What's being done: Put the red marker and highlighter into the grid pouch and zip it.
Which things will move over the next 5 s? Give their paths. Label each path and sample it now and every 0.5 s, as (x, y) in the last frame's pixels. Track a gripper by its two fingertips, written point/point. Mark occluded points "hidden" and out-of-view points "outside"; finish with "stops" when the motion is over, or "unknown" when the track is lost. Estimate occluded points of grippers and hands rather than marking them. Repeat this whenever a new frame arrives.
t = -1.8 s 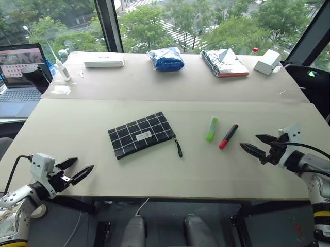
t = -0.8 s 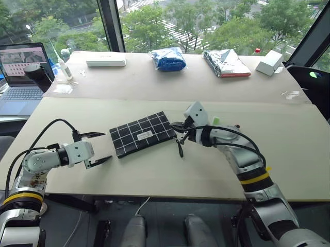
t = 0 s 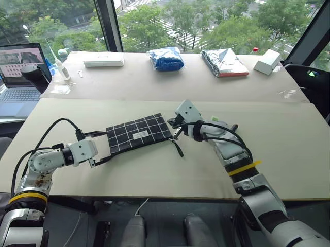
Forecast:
black grid zipper pouch: (139, 134) (139, 134) (142, 135) (143, 135) (143, 134) (144, 133) (144, 131) (144, 128) (144, 124) (148, 123) (151, 123)
left gripper: (109, 133)/(114, 155) (110, 134)/(115, 156) (117, 133)/(120, 156) (131, 134)/(134, 156) (133, 131)/(135, 153) (137, 142)/(137, 151) (141, 145)/(139, 147) (142, 139)/(140, 142) (143, 133)/(141, 136) (146, 131)/(144, 134) (148, 130)/(146, 133)
right gripper: (167, 121)/(172, 120) (163, 133)/(167, 129) (165, 135)/(169, 131) (166, 135)/(169, 131) (166, 134)/(170, 131) (167, 135)/(171, 131) (169, 134)/(175, 129) (170, 130)/(181, 124) (172, 127)/(186, 118) (173, 126)/(182, 120) (171, 124)/(175, 123)

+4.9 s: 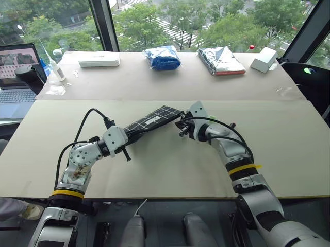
red and black marker: (228, 136) (228, 136) (228, 136) (228, 136) (228, 136) (228, 136) (228, 136) (228, 136) (231, 136) (234, 118) (219, 105)
right gripper: (175, 123)/(179, 121) (157, 129)/(160, 128) (146, 136)/(149, 133) (138, 144)/(147, 129) (191, 121)/(205, 113) (216, 118)/(232, 115) (221, 128)/(237, 127) (218, 138)/(233, 131) (227, 134)/(234, 131) (232, 118)/(237, 117) (218, 109)/(222, 106)

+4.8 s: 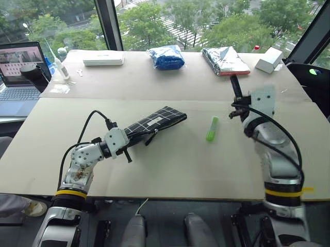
black grid zipper pouch: (153, 123) (155, 127) (157, 128) (157, 127) (157, 127) (158, 128) (160, 129) (160, 130) (161, 129) (161, 131) (161, 132)
red and black marker: (238, 93) (190, 122) (197, 124) (198, 125) (201, 129) (202, 126) (189, 128) (168, 132) hidden hidden hidden
left gripper: (149, 132)/(147, 135) (147, 131)/(146, 134) (149, 132)/(147, 135) (150, 133)/(148, 136) (148, 135)/(147, 137) (152, 134)/(150, 137) (153, 136)/(151, 139) (153, 136)/(152, 139) (154, 136)/(152, 139) (154, 139)/(152, 142) (155, 139)/(153, 143)
right gripper: (236, 98)/(241, 97) (191, 126)/(193, 120) (198, 127)/(200, 121) (199, 128)/(200, 121) (202, 131)/(203, 125) (202, 128)/(203, 122) (188, 131)/(190, 124) (166, 136)/(167, 129) (171, 134)/(172, 118) (199, 113)/(208, 103) (208, 125)/(219, 119)

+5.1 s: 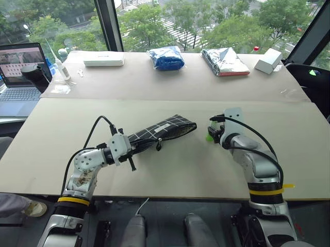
green highlighter: (212, 129) (211, 128) (208, 125) (205, 130) (201, 133) (193, 136) (177, 138) hidden hidden hidden hidden
right gripper: (208, 129)/(220, 124) (204, 130)/(216, 127) (205, 128)/(212, 124) (203, 134)/(208, 125) (200, 138)/(203, 128) (193, 141)/(195, 132) (172, 142)/(174, 133) (163, 140)/(166, 128) (194, 130)/(201, 112) (183, 155)/(190, 141) (153, 150)/(160, 137)

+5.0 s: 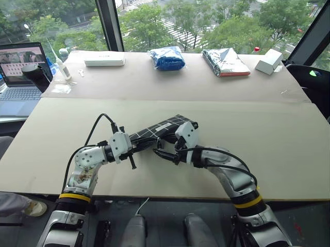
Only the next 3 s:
black grid zipper pouch: (163, 131) (164, 131) (165, 132) (166, 132) (171, 135) (177, 139) (183, 142)
left gripper: (156, 139)/(154, 143) (156, 139)/(154, 143) (157, 139)/(154, 143) (157, 139)/(154, 143) (161, 139)/(160, 148) (166, 140)/(166, 154) (166, 138)/(169, 155)
right gripper: (153, 150)/(160, 137) (165, 147)/(172, 137) (184, 143)/(188, 137) (202, 140)/(205, 137) (206, 148)/(213, 139) (214, 154)/(221, 144) (220, 157)/(228, 146)

